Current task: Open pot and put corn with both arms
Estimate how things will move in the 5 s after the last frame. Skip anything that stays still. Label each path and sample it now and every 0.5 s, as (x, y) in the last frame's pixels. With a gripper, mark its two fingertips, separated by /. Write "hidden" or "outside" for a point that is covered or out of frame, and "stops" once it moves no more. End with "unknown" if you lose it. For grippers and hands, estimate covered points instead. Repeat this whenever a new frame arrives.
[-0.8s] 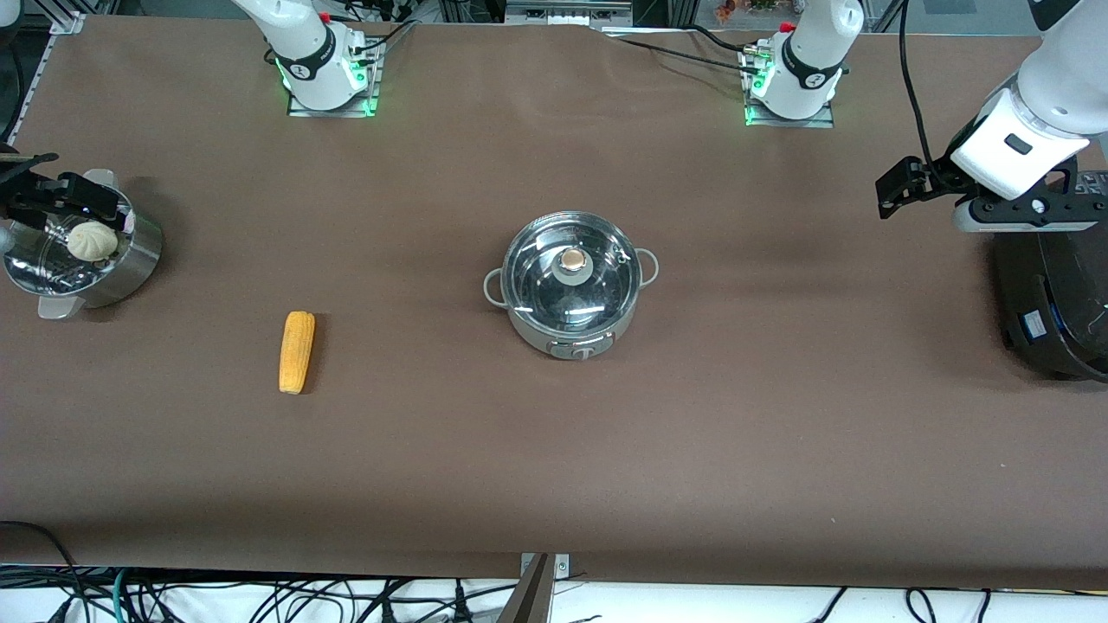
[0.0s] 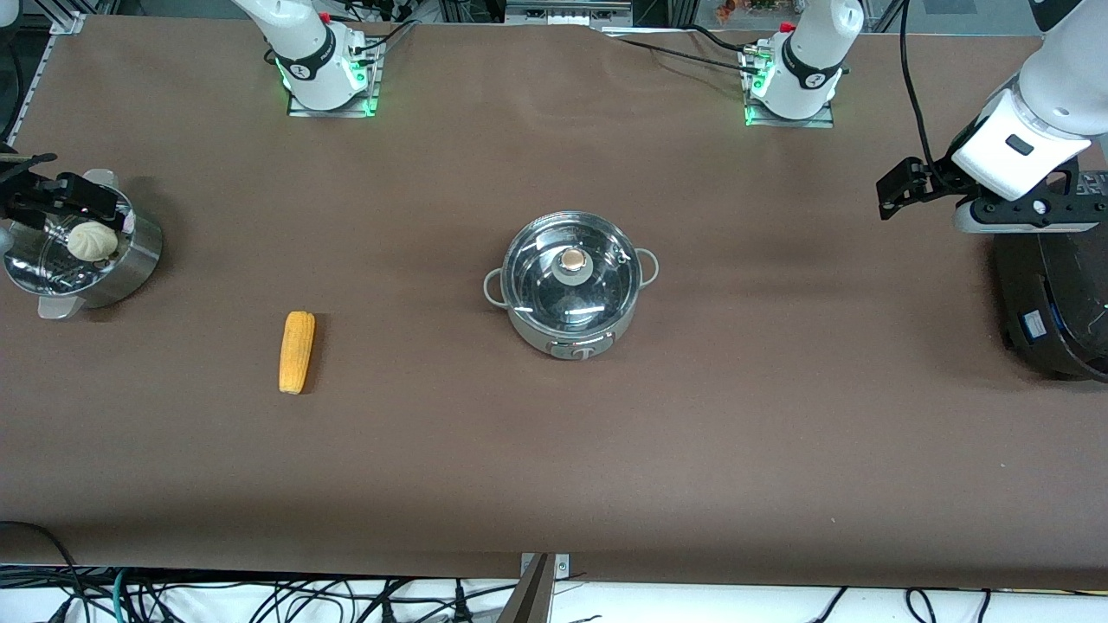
yellow corn cob: (298, 351) (298, 351) (298, 351) (298, 351) (298, 351) (298, 351) (297, 350) (290, 342) (303, 291) (490, 235) (563, 277)
glass pot lid with knob: (571, 272) (571, 272) (571, 272) (571, 272) (571, 272) (571, 272) (580, 273) (694, 270) (847, 322) (814, 329) (810, 336)
robot's left gripper: (884, 212)/(955, 212) (872, 215)/(942, 216) (737, 204)/(801, 216) (573, 240)/(629, 248) (552, 259)/(602, 268) (546, 256)/(592, 264) (557, 258)/(583, 263) (675, 241)/(708, 244) (847, 314)/(875, 324) (813, 318)/(835, 328) (822, 315)/(859, 331)
robot's right gripper: (48, 220)/(120, 222) (47, 220)/(119, 222) (45, 220)/(117, 222) (119, 277)/(179, 277) (228, 352)/(275, 352) (266, 359)/(312, 357) (279, 358)/(314, 356) (283, 349)/(304, 348) (304, 293)/(323, 291) (479, 242)/(499, 240) (552, 264)/(570, 264)

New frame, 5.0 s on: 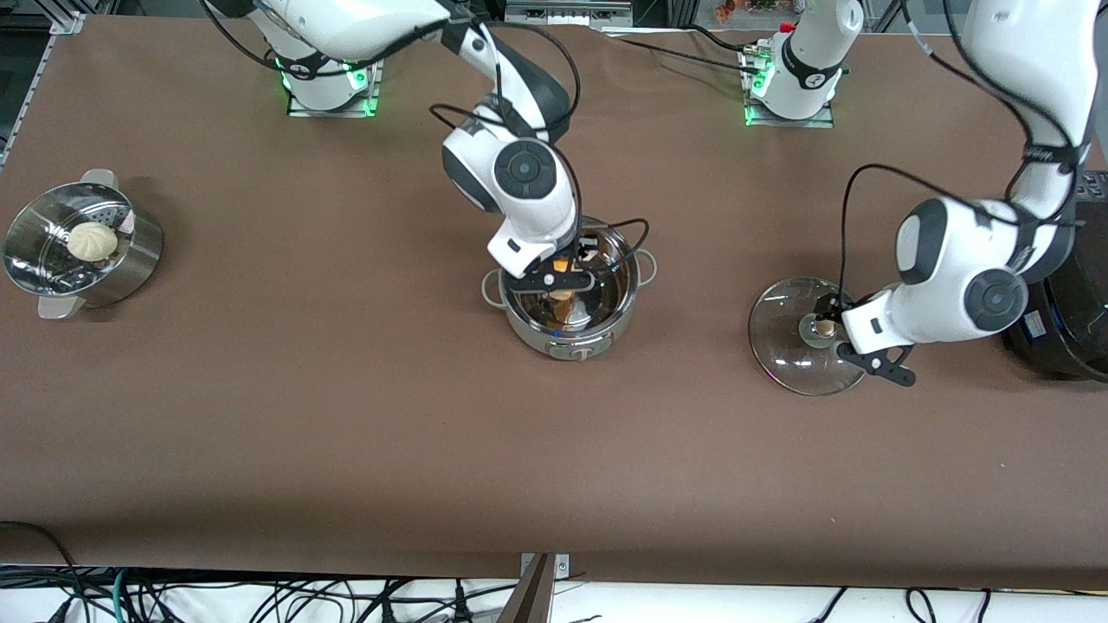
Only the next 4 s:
robot's left gripper: (820, 316)/(854, 331) (844, 257)/(902, 282) (893, 262)/(964, 268) (905, 252)/(977, 255) (901, 246)/(973, 248) (902, 232)/(973, 233) stops
robot's right gripper: (552, 261)/(570, 260) (550, 281)/(567, 281) (554, 281)/(571, 281) (551, 286)/(573, 285) (537, 276)/(585, 274) (420, 260)/(479, 258) (203, 278)/(268, 295) (58, 230)/(120, 251) (38, 195)/(107, 203)

